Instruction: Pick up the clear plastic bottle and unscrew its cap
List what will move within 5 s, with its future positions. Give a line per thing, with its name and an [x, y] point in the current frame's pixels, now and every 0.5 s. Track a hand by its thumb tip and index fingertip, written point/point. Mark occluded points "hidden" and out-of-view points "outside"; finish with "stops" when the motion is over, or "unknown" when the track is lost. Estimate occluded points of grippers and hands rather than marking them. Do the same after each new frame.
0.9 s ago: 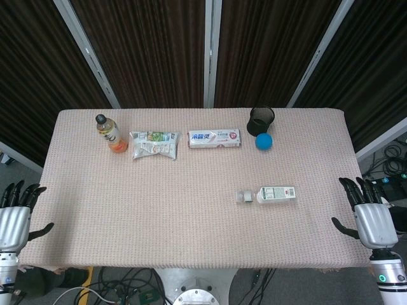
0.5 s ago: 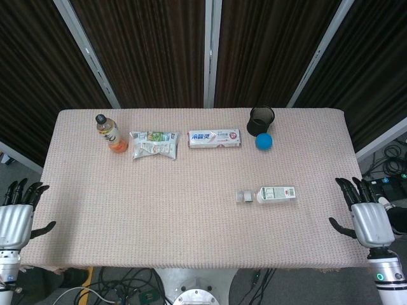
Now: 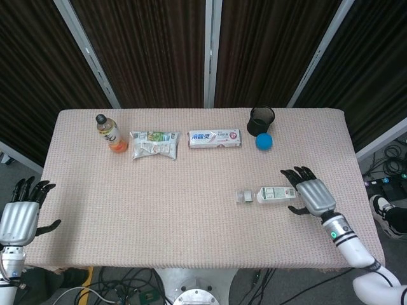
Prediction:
clear plastic bottle: [267, 195] [266, 193] [240, 187] [193, 190] [181, 186] [178, 188] stops
white bottle cap: [239, 197] [238, 200] [211, 191] [164, 195] [152, 188] [148, 191] stops
left robot hand: [60, 220]/[55, 185] [60, 219]/[55, 184] [77, 208]/[76, 172] [122, 200]/[127, 163] [142, 200]/[148, 164] [149, 198]/[154, 161] [150, 198]/[155, 159] [150, 198]/[154, 160] stops
right robot hand: [288, 207]/[280, 171] [271, 202]/[263, 179] [247, 195]/[242, 176] [201, 199]/[195, 179] [188, 196]/[182, 175] stops

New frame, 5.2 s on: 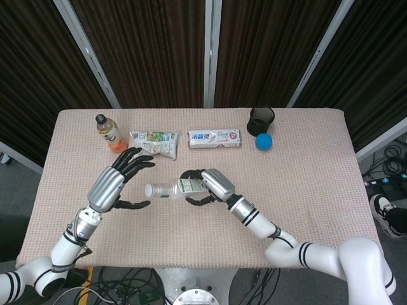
clear plastic bottle: [178, 188] [180, 188] [181, 187] [180, 187] [180, 187] [185, 186] [202, 181] [206, 183] [203, 189] stops
white bottle cap: [149, 191] [150, 190] [151, 189] [151, 189] [151, 189] [148, 188] [136, 187] [145, 198] [166, 198] stops
left robot hand: [150, 202]/[155, 165] [150, 199]/[155, 175] [151, 198]/[155, 180] [151, 197]/[156, 180] [152, 196]/[156, 181] [148, 196]/[152, 181] [136, 195]/[140, 180] [138, 204]/[142, 187] [121, 198]/[125, 166] [82, 193]/[79, 159] [52, 205]/[44, 172]
right robot hand: [186, 198]/[180, 178] [187, 198]/[182, 178] [188, 198]/[182, 177] [187, 198]/[182, 177] [188, 198]/[182, 177] [192, 196]/[187, 176] [210, 190]/[204, 171] [215, 190]/[208, 172] [213, 193]/[204, 174] [243, 187]/[232, 161] [319, 187]/[320, 155]

